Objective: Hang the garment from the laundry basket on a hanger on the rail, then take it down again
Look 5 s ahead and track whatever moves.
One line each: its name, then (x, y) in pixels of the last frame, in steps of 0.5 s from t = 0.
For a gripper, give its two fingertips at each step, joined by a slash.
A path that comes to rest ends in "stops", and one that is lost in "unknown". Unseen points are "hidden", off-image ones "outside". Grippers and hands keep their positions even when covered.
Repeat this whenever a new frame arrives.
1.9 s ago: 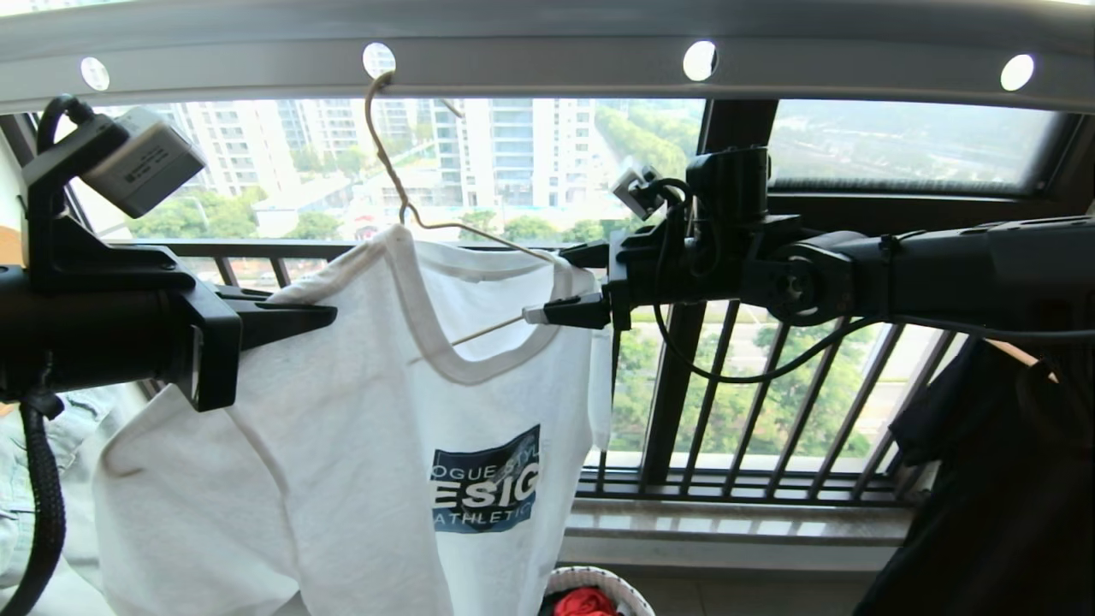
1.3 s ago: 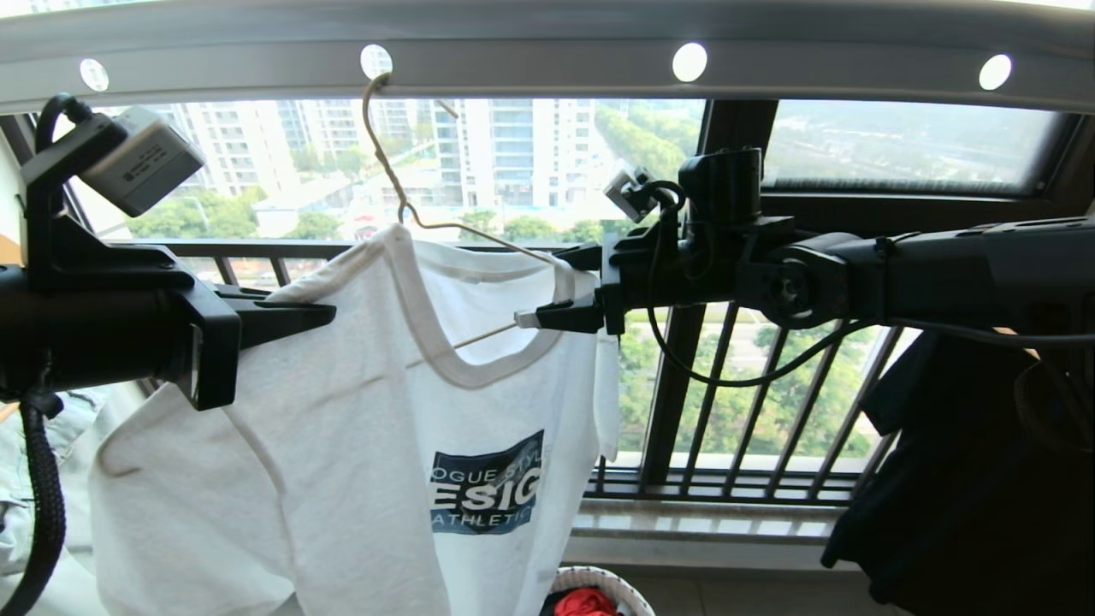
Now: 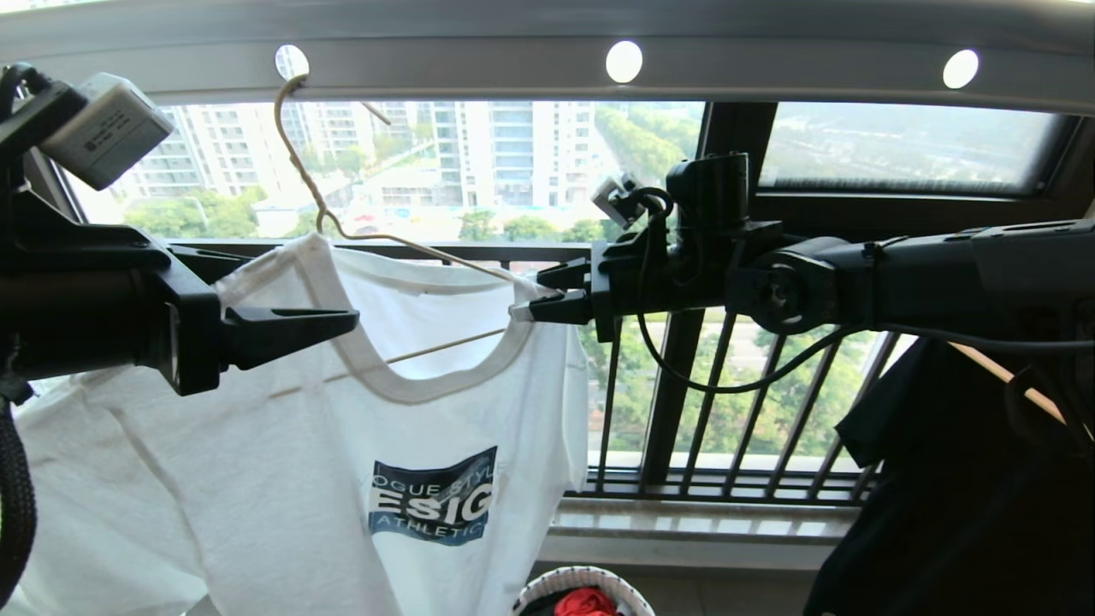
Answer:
white printed T-shirt: (305, 440) (320, 427) (336, 414) (350, 404) (356, 404) (361, 406) (337, 419) (307, 433) (299, 438) (290, 443) (305, 433)
thin wire hanger: (308, 282) (321, 268) (335, 254) (346, 243) (351, 243) (352, 249) (334, 265) (309, 281) (297, 284) (285, 288) (307, 274)
robot's left gripper: (290, 268)/(357, 312) (230, 248)/(312, 296) (163, 307)/(268, 357) (131, 302)/(249, 346) (135, 295)/(253, 339) (132, 303)/(250, 348) (130, 302)/(249, 347) (125, 335)/(242, 382) (27, 414)/(153, 474) outside outside
robot's right gripper: (510, 307)/(519, 281) (513, 298)/(514, 295) (521, 297)/(522, 294) (529, 285)/(531, 282) (533, 277)/(535, 274) (543, 280)/(545, 277) (539, 300)/(555, 265) (561, 327)/(583, 270) (659, 343)/(660, 340) (692, 383)/(692, 382) (686, 381)/(687, 379)

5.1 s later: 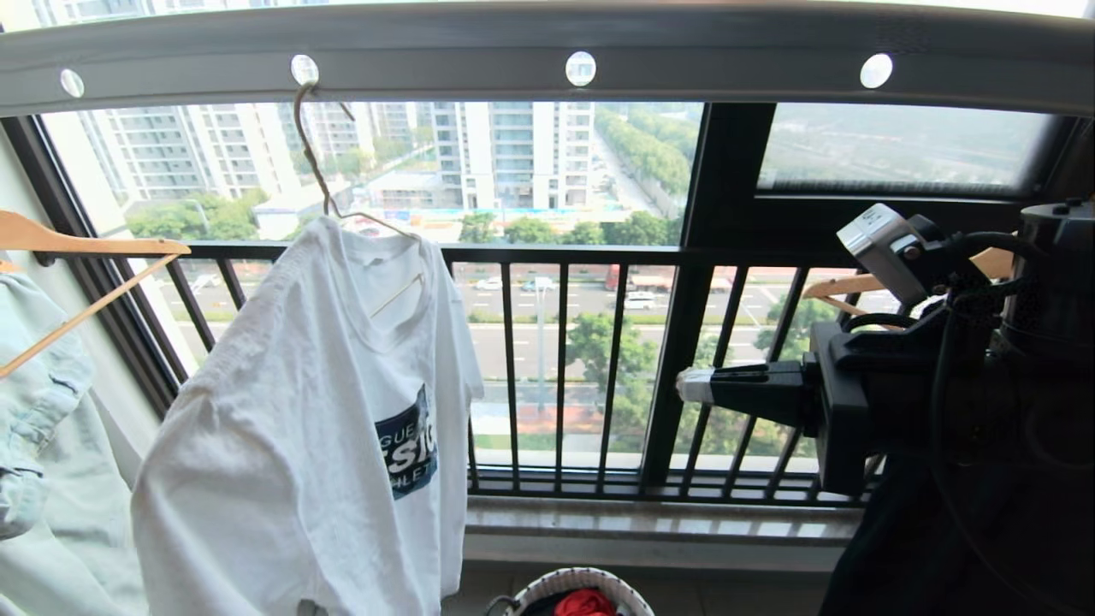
white printed T-shirt: (311, 428) (351, 428) (335, 435) (318, 439) (333, 437) (356, 434) (381, 431) (409, 431) (427, 434) (424, 434) (413, 432)
thin wire hanger: (318, 269) (350, 267) (337, 274) (316, 284) (320, 283) (331, 280) (343, 275) (365, 266) (376, 268) (371, 269) (360, 270)
robot's left gripper: outside outside outside (57, 526)/(147, 612) (97, 548)/outside (97, 561)/outside (111, 568)/outside (140, 539)/outside (203, 478)/(254, 596) (225, 472)/(277, 579) (146, 541)/(169, 605)
robot's right gripper: (686, 380)/(687, 379) (674, 396)/(674, 395) (662, 406)/(663, 404) (656, 413)/(657, 411) (649, 406)/(649, 405) (648, 409)/(648, 407) (647, 409)/(648, 408) (648, 407)/(649, 406) (630, 415)/(631, 413) (559, 403)/(560, 402) (531, 431)/(532, 430)

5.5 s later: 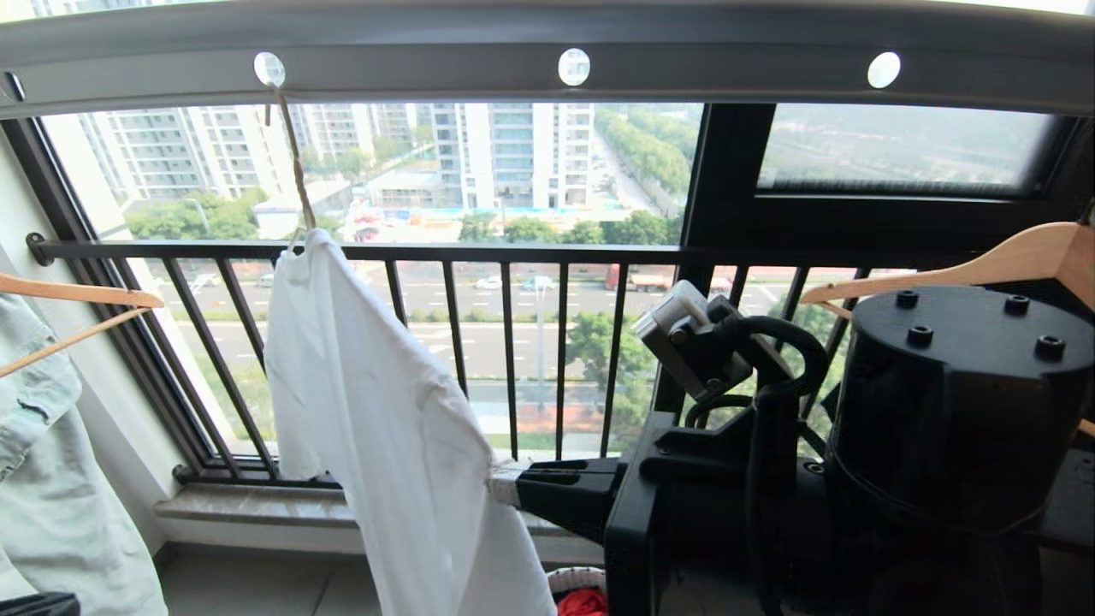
white printed T-shirt: (404, 431) (409, 431) (411, 431) (388, 434) (358, 438) (321, 438) (311, 440) (317, 434) (309, 439) (288, 447) (286, 446)
thin wire hanger: (351, 270) (357, 267) (368, 268) (352, 274) (328, 282) (306, 282) (298, 282) (312, 276) (301, 289) (262, 319) (245, 325)
robot's left gripper: (80, 589)/(82, 594) (87, 582)/(89, 586) (94, 578)/(96, 582) (126, 523)/(161, 594) (194, 498)/outside (241, 493)/outside (180, 524)/outside (221, 540)/(269, 584) (183, 598)/(187, 602) outside outside
robot's right gripper: (494, 476)/(496, 475) (482, 510)/(484, 508) (512, 437)/(514, 435) (522, 416)/(524, 414) (539, 388)/(541, 387) (537, 391)/(539, 390) (537, 397)/(538, 396) (534, 405)/(535, 404) stops

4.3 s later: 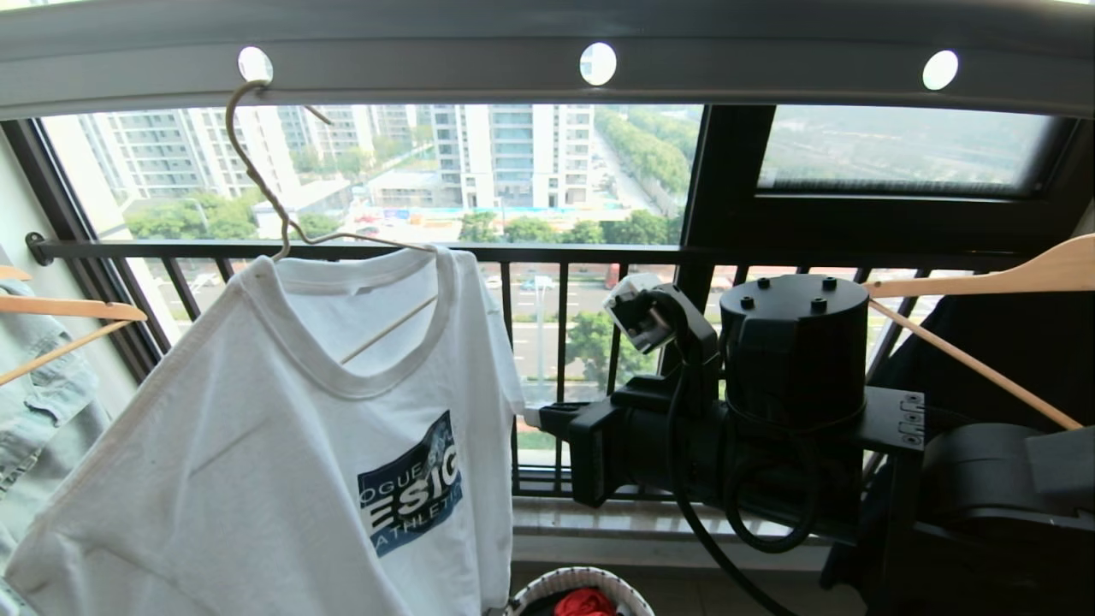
white printed T-shirt: (287, 448) (291, 445) (274, 448) (277, 445) (281, 445) (281, 448) (280, 450) (277, 450) (262, 449) stops
thin wire hanger: (270, 315) (245, 326) (250, 320) (274, 306) (286, 299) (294, 304) (284, 309) (287, 306) (271, 303) stops
robot's right gripper: (532, 409)/(534, 408) (532, 409)/(534, 408) (532, 398)/(533, 398) (448, 317)/(450, 316) (310, 315)/(313, 314) (274, 321)/(277, 320) (266, 321)/(269, 320) (241, 329)/(243, 328) (206, 351)/(209, 350) (244, 303)/(247, 302) (243, 307)/(246, 306)

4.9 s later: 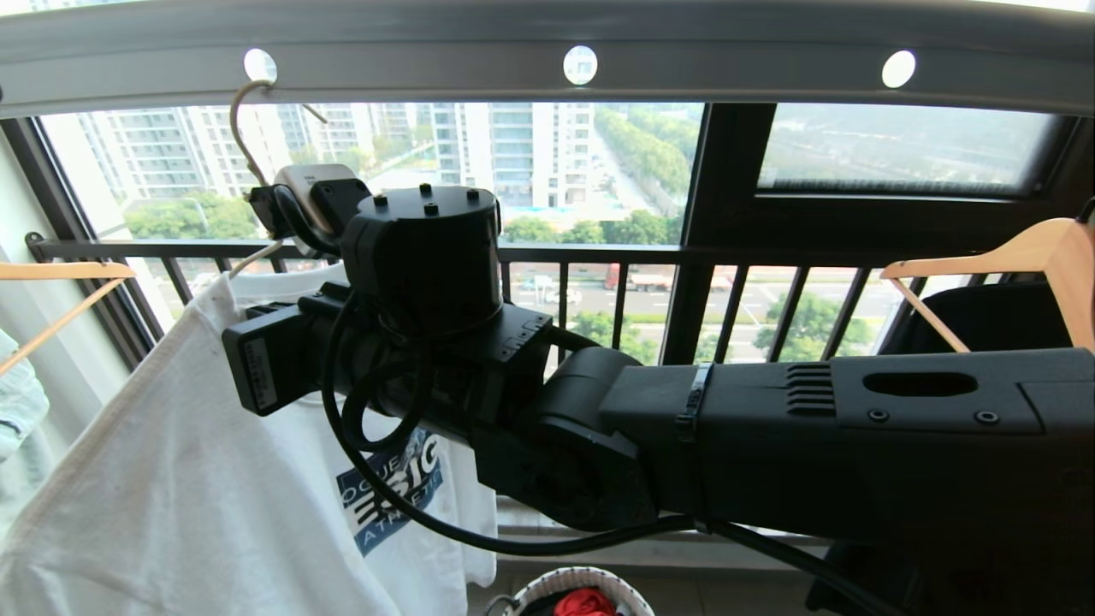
white printed T-shirt: (263, 448) (263, 450) (258, 453) (246, 456) (250, 457) (276, 450) (301, 443) (327, 433) (313, 435) (263, 447) (297, 442)
thin wire hanger: (267, 306) (263, 311) (252, 316) (230, 323) (232, 324) (280, 307) (313, 293) (322, 288) (298, 290) (248, 297) (284, 297)
robot's right gripper: (244, 307)/(246, 306) (220, 310)/(223, 309) (194, 342)/(197, 341) (150, 386)/(153, 385) (174, 355)/(177, 353) (265, 303)/(268, 302) (331, 327)/(334, 326) (473, 376)/(475, 374) (648, 371)/(650, 370) (859, 330)/(860, 329) outside

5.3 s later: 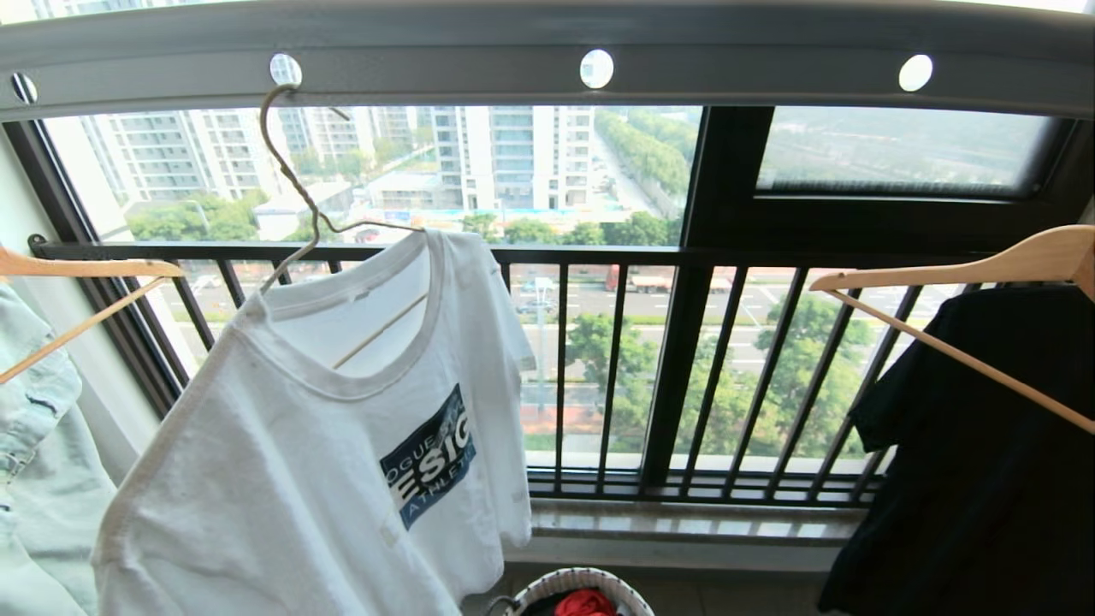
white printed T-shirt: (318, 438) (315, 439) (314, 438) (320, 435) (291, 441) (270, 447) (317, 440) (334, 438) (327, 439) (317, 439) (308, 440)
thin wire hanger: (306, 296) (313, 295) (311, 293) (309, 291) (281, 301) (268, 305) (306, 297) (325, 293) (316, 294) (304, 295) (293, 296)

